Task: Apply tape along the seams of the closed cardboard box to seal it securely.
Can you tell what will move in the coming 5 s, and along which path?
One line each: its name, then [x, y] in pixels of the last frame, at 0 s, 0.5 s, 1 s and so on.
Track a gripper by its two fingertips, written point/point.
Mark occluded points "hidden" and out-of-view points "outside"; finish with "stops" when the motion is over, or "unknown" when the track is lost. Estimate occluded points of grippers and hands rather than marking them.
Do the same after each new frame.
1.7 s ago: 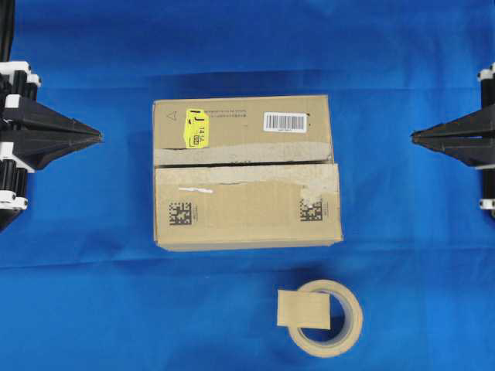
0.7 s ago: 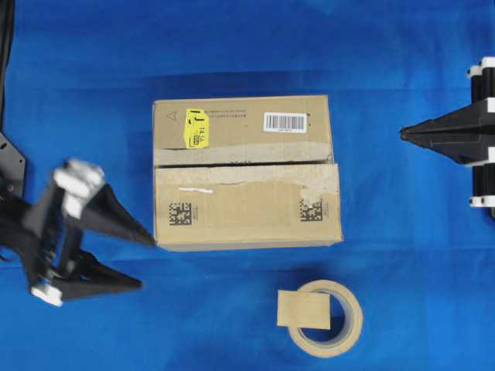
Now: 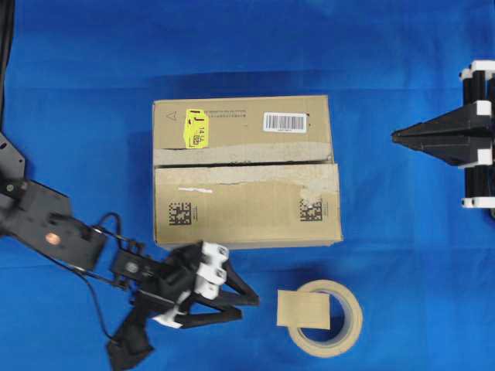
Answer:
piece of beige tape: [304, 310] [302, 310] [301, 309] [303, 312] [305, 280] [292, 222] [276, 178] [265, 169] [258, 169] [254, 167] [250, 165]
robot's left gripper: [258, 305]/[238, 320] [291, 310]/[269, 317] [282, 314]/[280, 314] [287, 318]/[285, 318] [293, 290]/[291, 291] [285, 235]/[283, 236] [262, 169]/[261, 170] [254, 168]/[252, 170] [232, 170]/[230, 171] stops
robot's right gripper: [401, 146]/[399, 127] [397, 147]/[396, 129] [394, 150]/[392, 132] [392, 151]/[391, 133] [386, 154]/[385, 136] [386, 154]/[384, 137] [385, 156]/[384, 138] [384, 157]/[383, 139] [377, 159]/[376, 141] [363, 160]/[362, 143] [314, 174]/[315, 119]

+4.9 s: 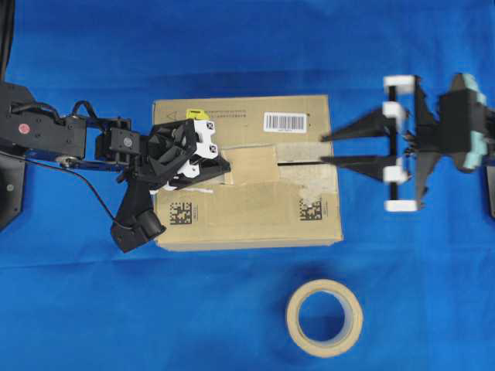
robot's left gripper: [229, 171]/[227, 173] [228, 171]/[226, 172] [228, 171]/[226, 172] [229, 170]/[227, 171] [232, 166]/[226, 169] [246, 159]/[217, 176] [246, 163]/[212, 178] [239, 163]/[204, 177] [238, 140]/[216, 169] [230, 127]/[229, 151] [242, 154]/[242, 157]
robot's right gripper: [327, 168]/[327, 126] [270, 177]/[272, 129] [258, 186]/[261, 142] [259, 180]/[263, 137] [264, 182]/[267, 143] [267, 183]/[270, 145] [268, 184]/[271, 145] [269, 185]/[272, 146] [282, 185]/[285, 146] [282, 152]/[283, 123] [252, 148]/[254, 133]

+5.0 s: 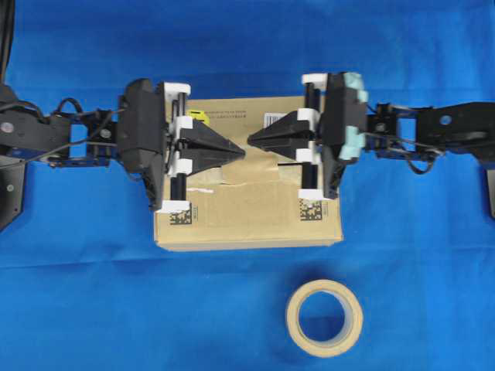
robot's left gripper: [242, 154]/[242, 157] [244, 165]/[244, 168] [219, 162]/[219, 165] [224, 152]/[224, 155] [257, 174]/[257, 177] [236, 185]/[236, 188] [216, 184]/[216, 187] [221, 170]/[221, 174] [164, 145]/[163, 149] [93, 155]/[92, 159] [82, 160]/[82, 163]
robot's right gripper: [253, 148]/[254, 133] [246, 166]/[247, 152] [271, 170]/[273, 157] [286, 165]/[287, 151] [256, 166]/[257, 152] [252, 179]/[254, 166] [285, 183]/[287, 170] [294, 176]/[295, 161] [363, 164]/[362, 147] [404, 180]/[402, 165] [401, 186]/[399, 171]

